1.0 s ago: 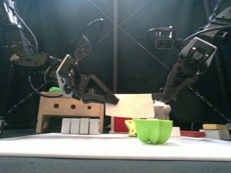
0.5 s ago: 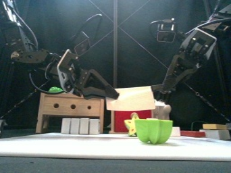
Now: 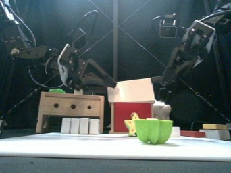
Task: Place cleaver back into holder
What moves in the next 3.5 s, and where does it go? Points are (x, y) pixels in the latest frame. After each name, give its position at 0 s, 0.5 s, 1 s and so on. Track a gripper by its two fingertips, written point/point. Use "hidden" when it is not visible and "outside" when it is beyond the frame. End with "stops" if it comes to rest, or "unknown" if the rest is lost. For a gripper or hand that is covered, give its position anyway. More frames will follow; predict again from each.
toy cleaver with black handle: (137, 89) (149, 80) (157, 72) (162, 75) (162, 80) (161, 85) (161, 88) (161, 88)
left gripper: (116, 85)/(113, 90) (102, 75)/(100, 80) (95, 66)/(93, 70) (89, 65)/(87, 69) (89, 66)/(86, 71) (88, 68)/(86, 72) (87, 69)/(85, 74) (87, 71)/(85, 75)
right gripper: (165, 83)/(164, 80) (170, 71)/(168, 68) (170, 60)/(168, 59) (170, 63)/(168, 62) (169, 68)/(167, 67) (168, 73)/(165, 72) (166, 75)/(164, 74) (165, 75)/(162, 74)

